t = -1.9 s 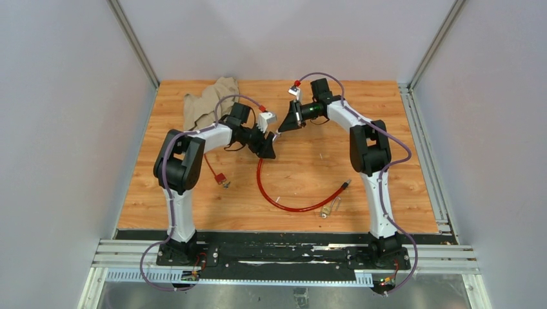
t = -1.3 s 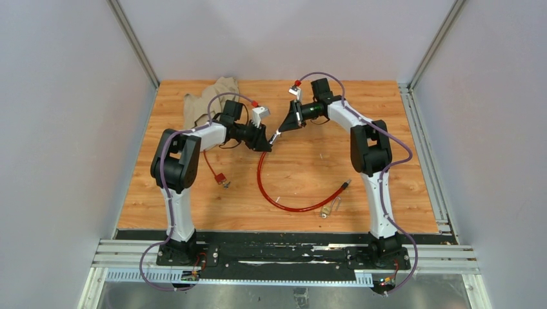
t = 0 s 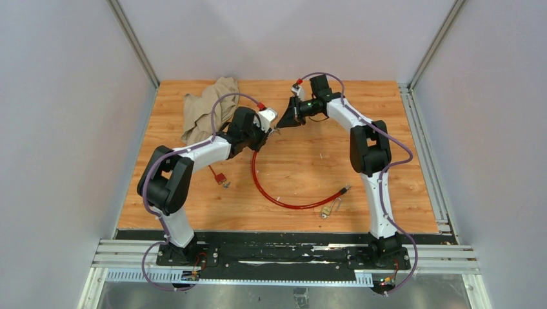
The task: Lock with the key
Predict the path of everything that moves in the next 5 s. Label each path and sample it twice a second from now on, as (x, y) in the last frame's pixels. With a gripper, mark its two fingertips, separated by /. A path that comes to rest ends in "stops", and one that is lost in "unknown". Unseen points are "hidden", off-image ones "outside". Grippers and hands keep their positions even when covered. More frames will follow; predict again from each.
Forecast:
red cable lock: (288, 180) (286, 178) (286, 177) (286, 177) (284, 175) (282, 169) (281, 167) (280, 166) (277, 165) (274, 165) (264, 164)
small silver keys: (277, 130) (274, 129) (268, 123) (269, 125) (268, 124) (263, 123) (261, 120) (260, 118) (261, 119) (264, 121) (270, 123)
left gripper: (258, 149)/(265, 143) (255, 149)/(261, 145) (251, 146)/(257, 144) (250, 147)/(256, 146) (250, 147)/(256, 146) (248, 145)/(255, 145) (248, 144)/(254, 144) (247, 143)/(254, 143) (247, 144)/(254, 144) (248, 145)/(255, 145) (251, 148)/(257, 148)
right gripper: (276, 126)/(279, 129) (296, 120)/(303, 125) (329, 162)/(335, 161) (338, 200)/(344, 198) (334, 192)/(340, 191) (326, 178)/(331, 176) (325, 174)/(330, 173) (323, 170)/(329, 169) (317, 164)/(323, 164) (306, 157)/(312, 157) (279, 141)/(283, 144)

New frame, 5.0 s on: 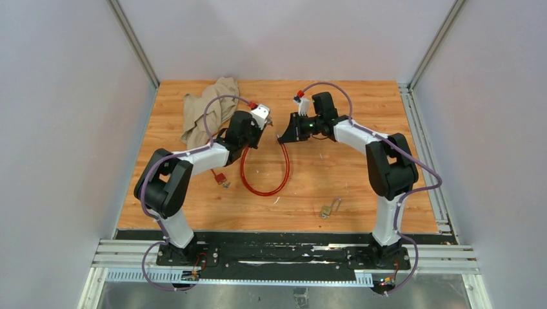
red cable lock: (263, 164) (261, 166) (263, 168) (268, 172) stops
small silver keys: (270, 123) (274, 129) hidden (284, 138) (283, 140) (282, 139) (282, 139) (281, 138) (280, 139) (279, 140) (272, 138)
left gripper: (251, 148)/(257, 148) (254, 153)/(260, 154) (257, 154)/(263, 154) (263, 156)/(268, 153) (264, 156)/(269, 153) (264, 156)/(270, 153) (263, 155)/(270, 152) (262, 154)/(269, 152) (262, 154)/(269, 152) (263, 156)/(270, 154) (261, 149)/(268, 149)
right gripper: (278, 140)/(281, 143) (270, 140)/(274, 143) (278, 142)/(283, 144) (294, 147)/(298, 148) (284, 156)/(290, 157) (279, 159)/(285, 161) (281, 158)/(285, 160) (281, 155)/(285, 157) (278, 155)/(283, 157) stops

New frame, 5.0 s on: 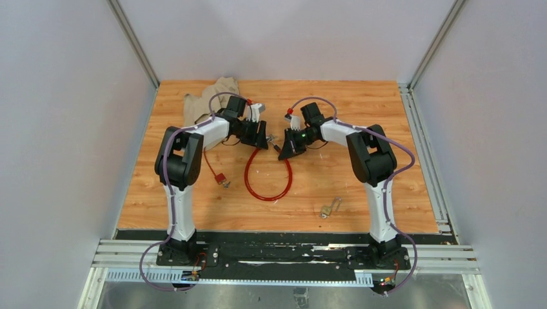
left gripper: (261, 149)/(268, 149) (261, 150)/(267, 151) (258, 158)/(264, 155) (254, 159)/(260, 157) stops

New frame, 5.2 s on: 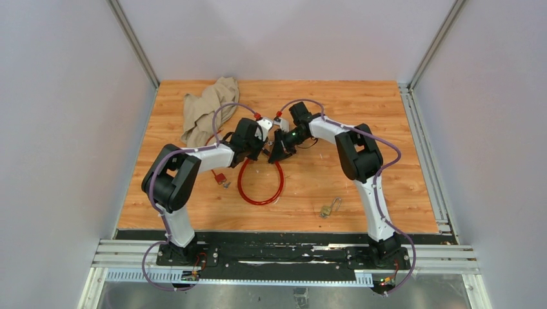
red cable lock: (261, 174) (259, 175) (258, 176) (260, 176) (264, 178) (265, 176) (265, 175) (266, 176) (268, 177) (273, 178) (279, 181)
small silver keys: (270, 143) (271, 143) (271, 143) (273, 144) (276, 144) (278, 142) (278, 142) (278, 143) (279, 143) (280, 144) (282, 141)
left gripper: (254, 160)/(260, 158) (254, 163)/(260, 159) (255, 164)/(261, 160) (256, 164)/(262, 160) (258, 165)/(264, 160) (261, 160)/(269, 154) stops
right gripper: (268, 161)/(273, 163) (267, 163)/(272, 164) (267, 162)/(272, 164) (269, 162)/(274, 164) (274, 165)/(279, 166) (275, 164)/(280, 166) (275, 163)/(280, 165) (276, 163)/(282, 165) (277, 162)/(283, 163) (281, 156)/(289, 157) (286, 148)/(294, 149)

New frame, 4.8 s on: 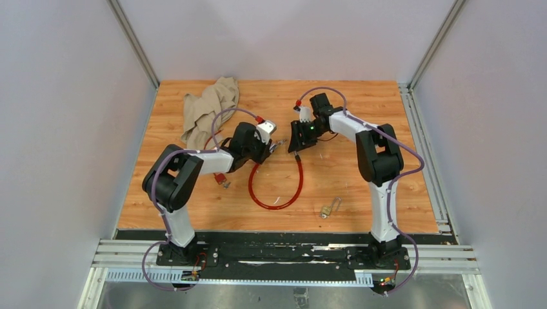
red cable lock: (275, 178) (285, 189) (287, 191) (289, 191) (287, 189) (287, 189) (286, 187) (270, 165) (260, 152) (261, 155) (262, 159)
small silver keys: (283, 142) (281, 140) (284, 141) (283, 141) (270, 135) (269, 137) hidden hidden (266, 89) (278, 111) (285, 130)
left gripper: (262, 163)/(270, 155) (262, 158)/(272, 151) (264, 156)/(274, 150) (265, 154)/(275, 148) (260, 151)/(269, 146) (259, 152)/(267, 149) (259, 154)/(266, 151) (247, 127)/(252, 123) (238, 115)/(244, 109) (239, 129)/(246, 122) (242, 143)/(250, 137)
right gripper: (288, 151)/(297, 152) (283, 143)/(288, 144) (286, 140)/(290, 142) (288, 141)/(292, 144) (290, 141)/(293, 144) (293, 147)/(296, 150) (295, 147)/(298, 150) (293, 131)/(297, 133) (294, 112)/(296, 117) (294, 103)/(294, 113) (288, 124)/(288, 134)

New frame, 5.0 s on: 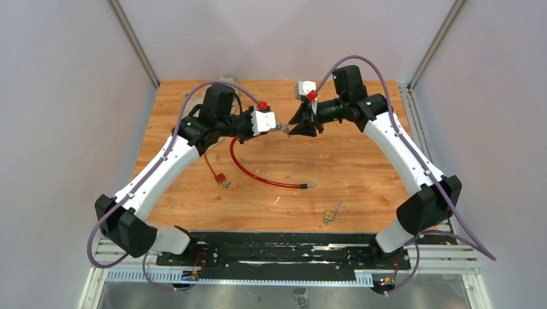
small silver keys: (285, 130) (287, 137) (288, 138) (289, 141) (290, 146) (296, 144) (295, 147) (290, 150) (295, 150) (299, 150) (299, 152)
left gripper: (242, 143)/(250, 137) (244, 149)/(253, 142) (245, 151)/(255, 144) (246, 154)/(258, 146) (249, 158)/(263, 150) (255, 156)/(276, 149) (255, 159)/(273, 151) (252, 161)/(265, 155) (255, 159)/(272, 152) (257, 158)/(277, 150) (257, 160)/(278, 152)
right gripper: (288, 124)/(288, 134) (288, 128)/(288, 138) (287, 133)/(287, 141) (287, 138)/(288, 144) (289, 145)/(290, 149) (294, 142)/(295, 146) (292, 146)/(293, 150) (287, 150)/(289, 154) (294, 146)/(295, 151) stops

